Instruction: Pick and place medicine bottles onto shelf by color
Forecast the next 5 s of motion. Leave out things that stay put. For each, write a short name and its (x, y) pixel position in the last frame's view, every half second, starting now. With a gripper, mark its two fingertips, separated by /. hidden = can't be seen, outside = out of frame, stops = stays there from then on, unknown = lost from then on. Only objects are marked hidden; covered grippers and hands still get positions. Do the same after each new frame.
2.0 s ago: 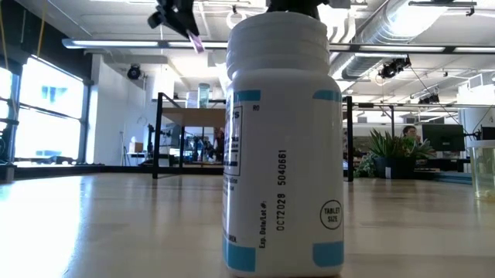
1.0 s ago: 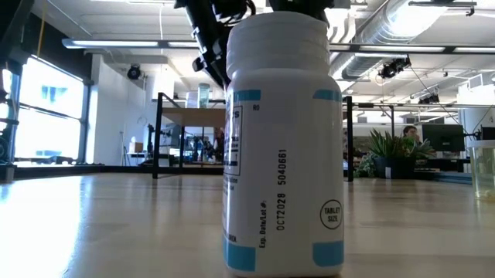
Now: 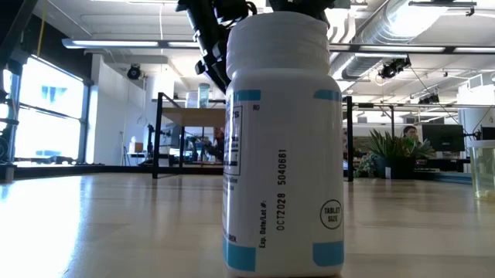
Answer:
white tablet bottle with blue label corners: (282, 147) (282, 147) (282, 147) (282, 147) (282, 147) (282, 147) (282, 147) (282, 147) (280, 145) (254, 83) (237, 37)
robot's left gripper: (228, 94)/(233, 92) (231, 70)/(236, 67) (228, 42)/(232, 34) (205, 19)/(208, 5) (168, 1)/outside outside outside outside outside outside (166, 1)/outside
robot's right gripper: (269, 36)/(280, 39) (281, 24)/(290, 30) (299, 8)/(306, 20) outside/(326, 3) outside outside outside/(260, 20) outside/(244, 77) (269, 49)/(247, 104) (248, 41)/(247, 83) outside/(236, 15)

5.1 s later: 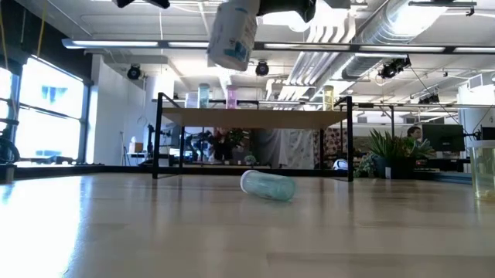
white tablet bottle with blue label corners: (234, 29) (275, 39) (298, 63) (304, 85) (308, 99) stops
robot's left gripper: (170, 6)/outside (187, 21)/(191, 11) (191, 34)/(199, 28) (189, 40)/(197, 35) (189, 40)/(197, 35) (190, 42)/(200, 33) (181, 38)/(187, 27) (143, 25)/(146, 9) (71, 3)/outside (2, 19)/outside outside
robot's right gripper: outside/(239, 15) (269, 22)/(278, 27) (292, 50)/(302, 55) (299, 84)/(310, 86) (300, 95)/(310, 97) (299, 91)/(314, 95) (300, 74)/(315, 79) (294, 67)/(309, 74) (289, 63)/(304, 71) (292, 45)/(306, 54) (296, 45)/(309, 54)

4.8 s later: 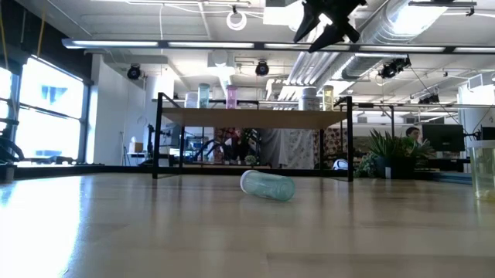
white medicine bottle: hidden hidden hidden hidden hidden hidden (128, 66) (181, 40) (196, 34) (205, 46) (214, 69)
robot's left gripper: outside outside outside outside outside outside/(10, 83) (126, 53)/(132, 38) (175, 32)/(179, 24) (184, 23)/(188, 20) (200, 37)/(202, 37) (208, 60)/(207, 59)

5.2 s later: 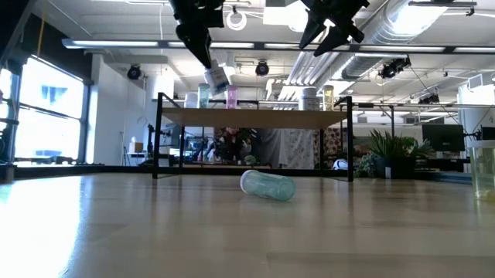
white medicine bottle: (216, 78) (217, 92) (217, 92) (217, 92) (217, 93) (217, 94) stops
robot's left gripper: (211, 68)/(209, 68) (212, 82)/(208, 81) (211, 84)/(208, 83) (212, 83)/(208, 82) (213, 82)/(208, 82) (215, 87)/(210, 88) (218, 86)/(213, 87) (218, 85)/(214, 87) (219, 83)/(215, 86) (218, 65)/(218, 67) (230, 48)/(230, 40)
robot's right gripper: (300, 50)/(313, 57) (300, 50)/(313, 57) (300, 50)/(314, 57) (301, 51)/(314, 58) (301, 51)/(314, 58) (301, 51)/(314, 58) (301, 51)/(315, 58) (301, 51)/(315, 58) (301, 51)/(314, 58) (301, 50)/(315, 62) (325, 48)/(339, 62)

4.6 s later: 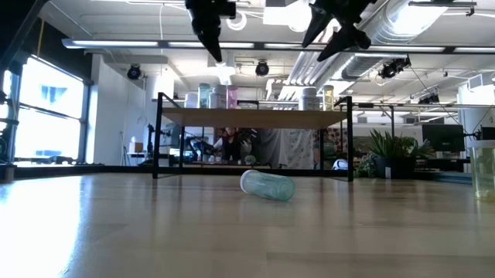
yellow pill vial: (486, 171) (486, 171) (486, 171) (486, 171) (486, 171) (486, 171) (486, 171) (486, 171) (486, 171) (484, 171) (473, 168)
robot's left gripper: (220, 61)/(220, 61) (231, 51)/(229, 42) (234, 48)/(232, 36) (224, 32)/(218, 11) (206, 10)/outside (201, 5)/outside (202, 6)/outside (202, 7)/outside (202, 6)/outside (201, 8)/outside (200, 10)/outside
robot's right gripper: (303, 49)/(317, 62) (329, 47)/(344, 61) (371, 46)/(392, 57) (420, 45)/(446, 53) (457, 57)/(490, 60) (452, 77)/(493, 77) (454, 103)/outside (450, 141)/outside (462, 155)/outside (475, 155)/outside (470, 152)/(490, 148)

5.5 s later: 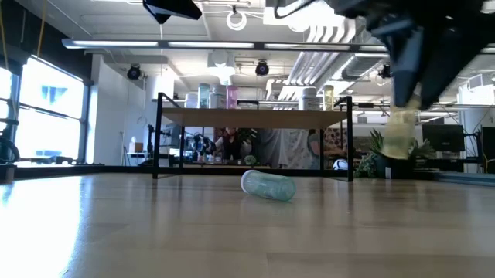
yellow pill vial: (401, 127) (324, 79) (288, 63) (282, 69) (281, 89) (270, 104) (268, 105) (267, 106) (267, 106) (270, 106) (276, 106)
robot's left gripper: (200, 16)/outside (207, 33)/(203, 19) (211, 52)/(212, 43) (212, 58)/(215, 50) (213, 62)/(217, 55) stops
robot's right gripper: (401, 110)/(416, 112) (327, 67)/(338, 70) (288, 52)/(295, 54) (285, 62)/(289, 64) (290, 85)/(292, 86) (289, 93)/(291, 93) (278, 82)/(277, 83) (268, 80)/(260, 79) (266, 97)/(258, 95) (272, 111)/(263, 108) (272, 96)/(264, 94)

